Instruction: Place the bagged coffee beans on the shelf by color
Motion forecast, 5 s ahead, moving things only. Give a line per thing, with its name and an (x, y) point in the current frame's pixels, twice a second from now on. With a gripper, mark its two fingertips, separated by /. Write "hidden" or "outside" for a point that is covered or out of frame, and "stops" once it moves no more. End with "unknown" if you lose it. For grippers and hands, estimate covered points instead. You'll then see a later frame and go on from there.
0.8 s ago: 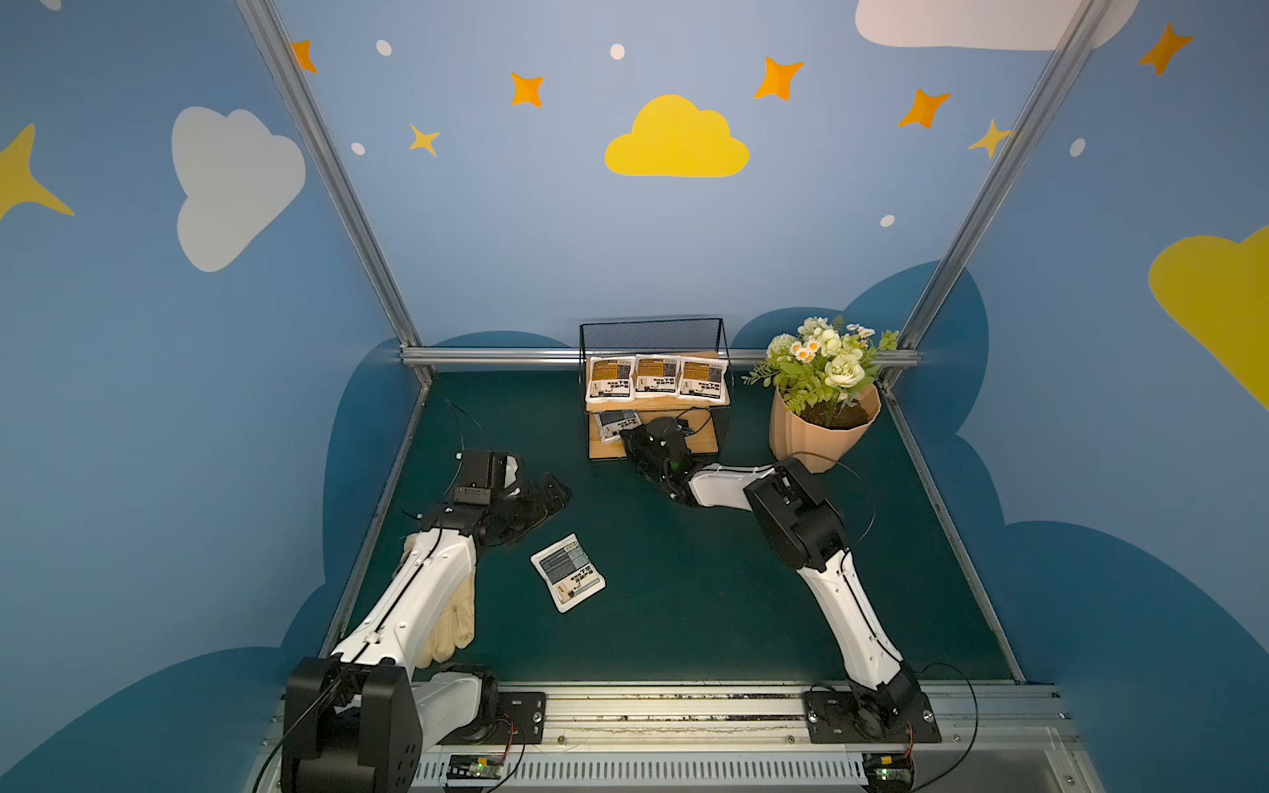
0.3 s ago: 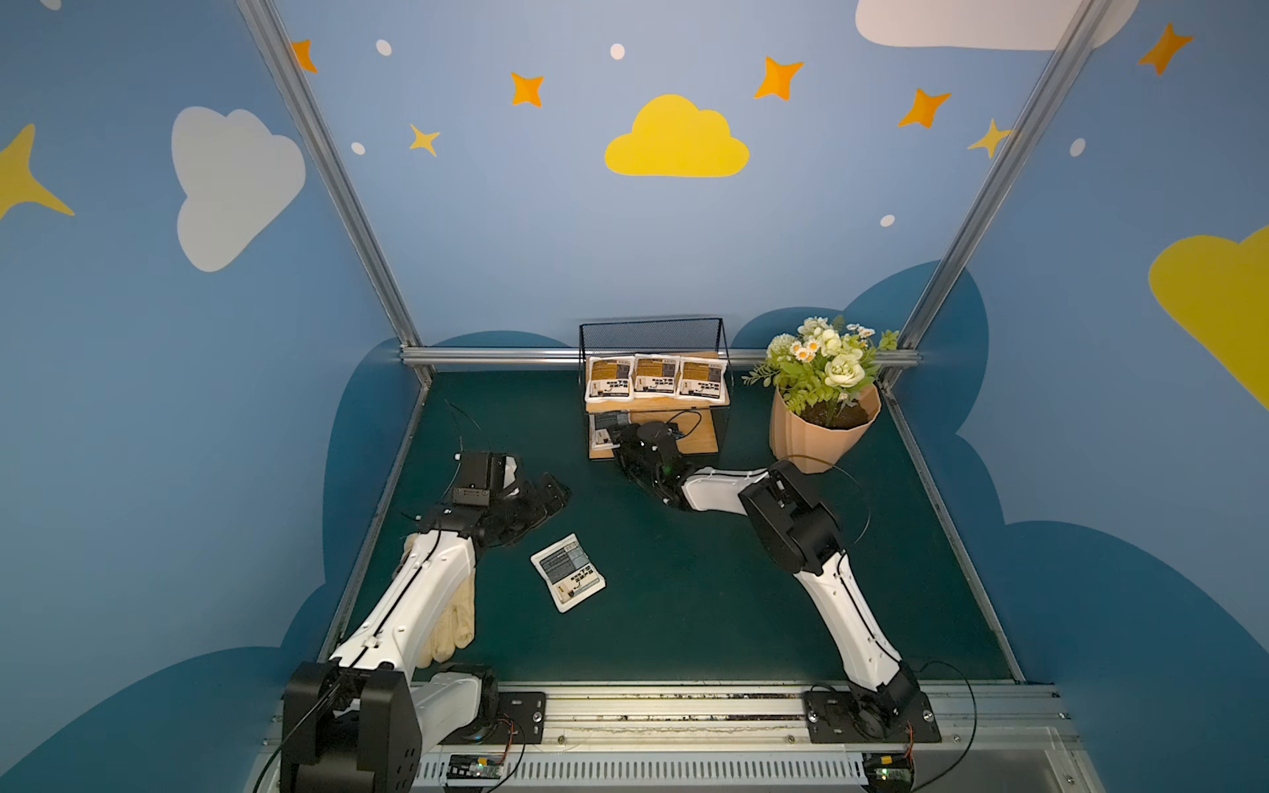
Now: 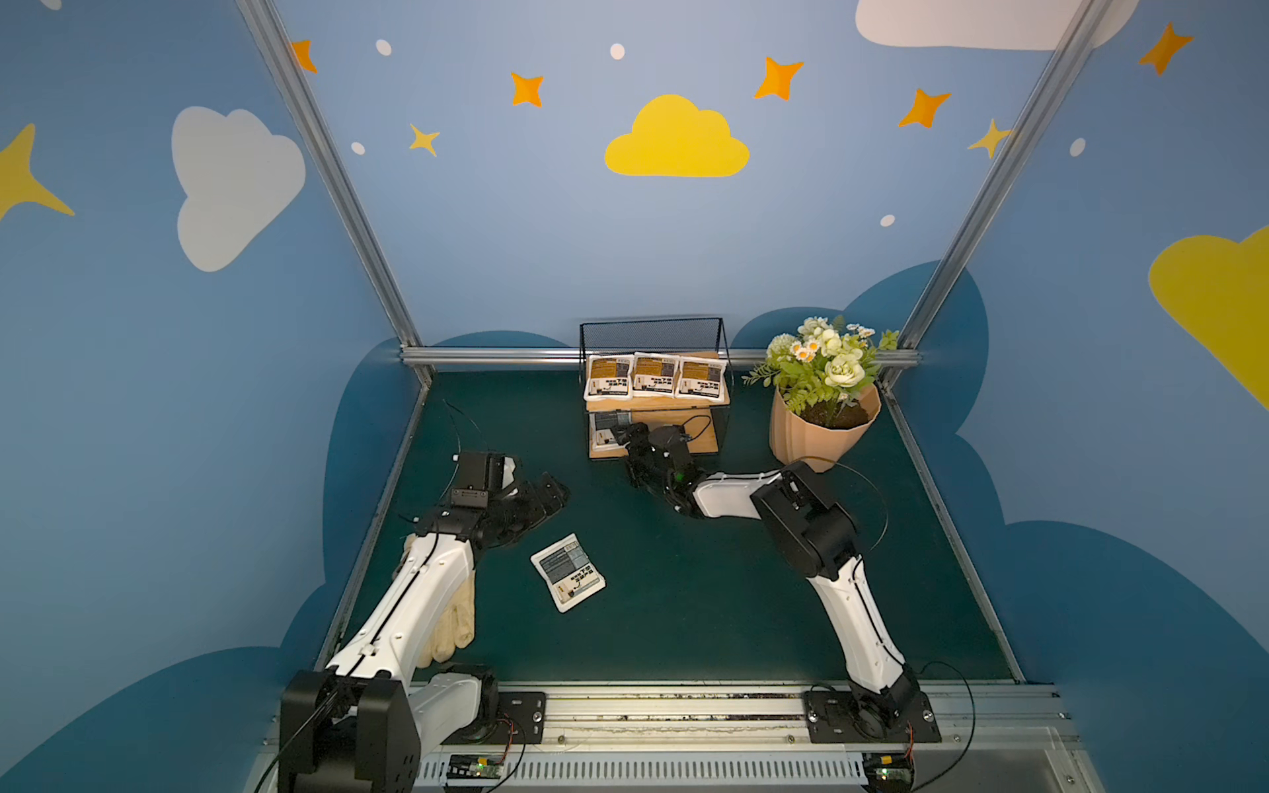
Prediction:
grey coffee bag: (567, 573) (567, 573) (567, 573) (576, 566) (605, 535) (607, 533) (607, 535) (607, 537) (607, 537) (608, 539) (632, 522)
left gripper: (553, 478)/(567, 496) (562, 502)/(575, 518) (570, 533)/(582, 556) (593, 543)/(601, 564) (625, 528)/(629, 546) (590, 513)/(592, 527) (609, 500)/(600, 524) (611, 513)/(601, 529) (611, 513)/(601, 529) (603, 506)/(595, 523) (591, 498)/(592, 517)
right gripper: (615, 438)/(623, 424) (619, 469)/(634, 454) (641, 506)/(660, 488) (652, 528)/(674, 512) (663, 531)/(682, 517) (657, 531)/(671, 517) (636, 528)/(655, 516) (629, 527)/(641, 517) (621, 527)/(633, 521) (628, 538)/(638, 530) (653, 528)/(663, 521)

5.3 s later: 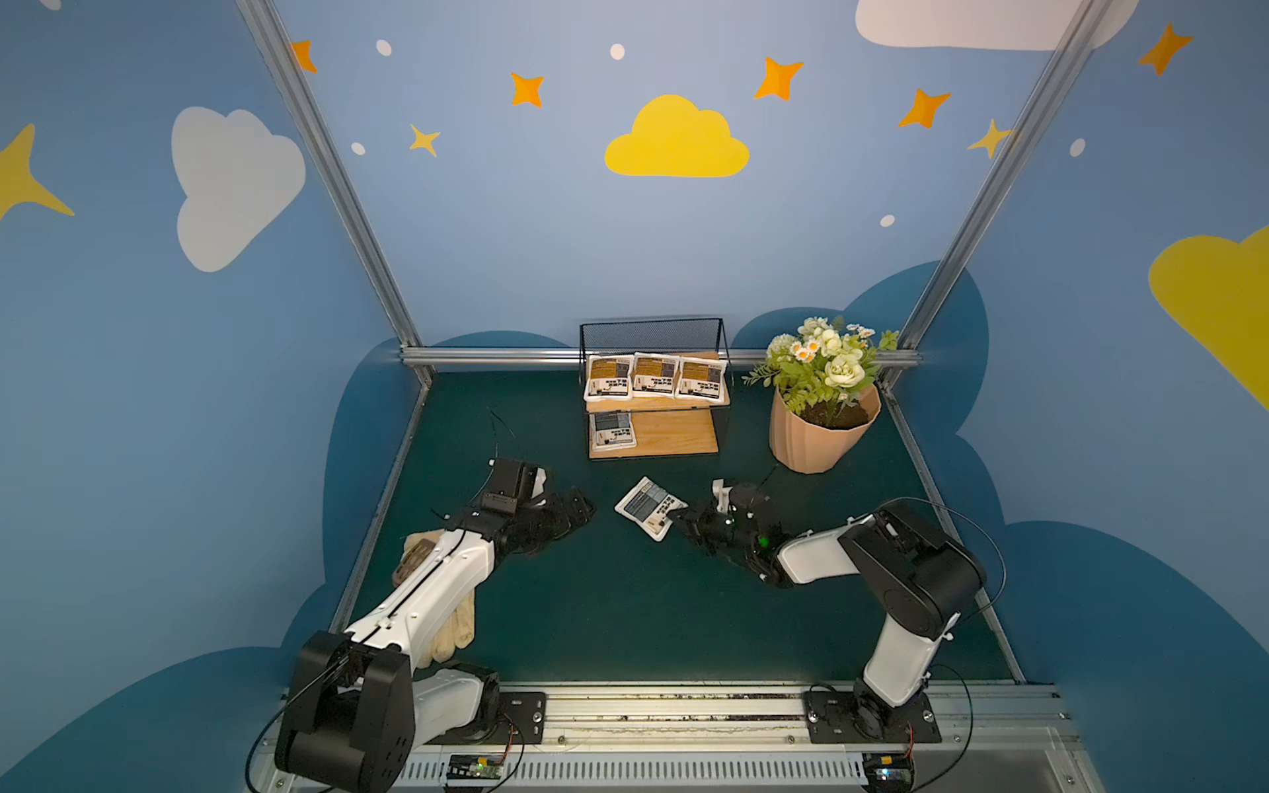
grey coffee bag: (650, 508) (659, 466) (660, 434) (660, 422) stops
left gripper: (583, 494)/(591, 513) (592, 494)/(602, 513) (602, 491)/(610, 508) (601, 489)/(611, 506) (597, 489)/(607, 507) (593, 488)/(603, 508) (570, 479)/(583, 502) (531, 477)/(540, 512) stops
right gripper: (670, 517)/(680, 511) (673, 481)/(682, 475) (668, 450)/(678, 444) (665, 434)/(676, 428) (668, 428)/(681, 421) (670, 422)/(686, 414) (690, 463)/(705, 449) (774, 471)/(779, 440) (842, 489)/(857, 463) (813, 516)/(824, 489) (805, 504)/(811, 478)

